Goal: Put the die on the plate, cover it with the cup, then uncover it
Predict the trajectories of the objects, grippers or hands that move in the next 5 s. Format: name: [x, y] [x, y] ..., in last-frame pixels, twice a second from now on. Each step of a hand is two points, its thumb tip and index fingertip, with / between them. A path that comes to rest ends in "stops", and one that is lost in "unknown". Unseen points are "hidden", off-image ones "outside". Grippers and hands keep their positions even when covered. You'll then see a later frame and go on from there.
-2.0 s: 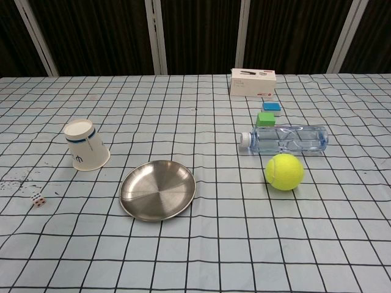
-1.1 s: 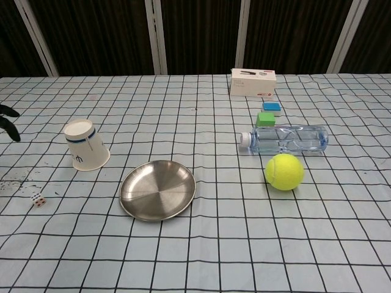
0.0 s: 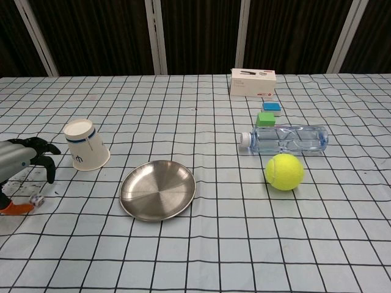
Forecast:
small white die: [37, 200] [38, 192] [38, 192] [38, 192] [36, 194] [33, 196] [26, 198] [19, 201] [19, 199] [38, 192] [85, 184]
silver robot hand: [32, 207]/[51, 182] [27, 208]/[46, 183] [27, 205]/[44, 181] [27, 205]/[40, 184] [31, 207]/[42, 189] [30, 209]/[39, 192] [24, 210]/[32, 193] [16, 211]/[23, 194] [18, 206]/[21, 193] [37, 200]/[41, 186] [83, 192]/[87, 177]

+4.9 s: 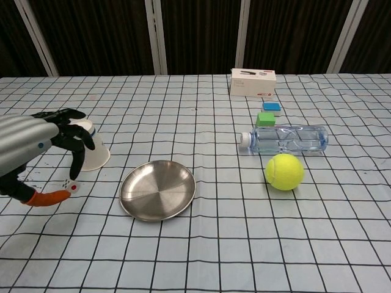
small white die: [71, 186] [139, 177] [153, 187] [159, 190] stops
white paper cup: [86, 146] [86, 146] [86, 146] [86, 146] [86, 146] [88, 145] [90, 144] [90, 143] [90, 143] [91, 143] [94, 142]
silver robot hand: [69, 194]/[73, 178] [137, 184]/[143, 171] [147, 192]/[161, 171] [136, 174]/[165, 121] [93, 150]/[125, 91] [75, 144]/[102, 100] [81, 147]/[103, 115] [80, 148]/[101, 120] [82, 144]/[101, 119] [85, 142]/[101, 122] [88, 139]/[104, 120]

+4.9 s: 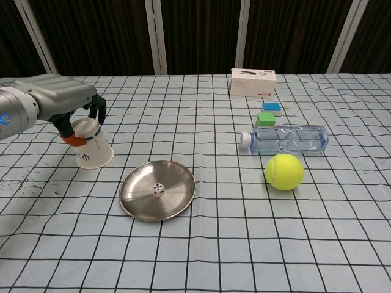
white paper cup: [91, 144] [107, 131] [134, 141] [155, 163] [159, 172] [156, 173] [156, 173] [156, 173] [151, 173] [152, 175] [159, 176]
silver robot hand: [86, 142]/[101, 123] [99, 128]/[114, 108] [126, 137]/[141, 117] [150, 159]/[165, 139] [153, 168]/[178, 139] [144, 169]/[176, 133] [134, 170]/[162, 140] [137, 179]/[167, 150] [135, 176]/[161, 151] [139, 178]/[163, 155] [147, 178]/[170, 155]

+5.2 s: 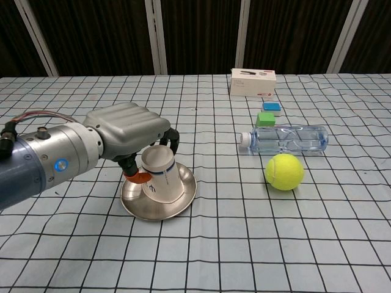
white paper cup: [161, 175] [169, 170] [175, 180] [173, 207] [158, 200] [149, 186] [142, 168] [148, 154] [168, 172] [147, 171] [148, 145]
round metal plate: [159, 190] [160, 190] [165, 195] [166, 217] [160, 214] [155, 203] [148, 184] [150, 170] [162, 177] [157, 182] [153, 182]
silver robot hand: [150, 177]/[173, 154] [158, 172]/[180, 151] [164, 184]/[187, 162] [161, 212]/[188, 185] [145, 205]/[171, 181] [135, 192]/[161, 169] [129, 173]/[153, 153] [137, 158]/[158, 140] [156, 176]/[180, 155] [134, 176]/[158, 154] [136, 150]/[158, 129]

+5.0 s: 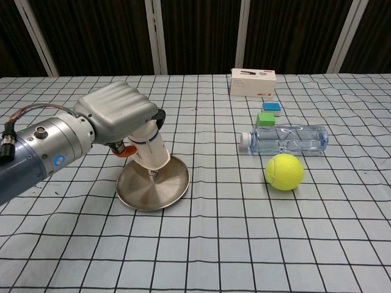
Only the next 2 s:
white paper cup: [148, 145] [122, 119] [44, 119] [53, 126] [72, 131]
silver robot hand: [136, 150]/[158, 129] [110, 128]/[129, 103] [32, 126]/[51, 103] [42, 132]/[59, 111] [48, 142]/[77, 97]

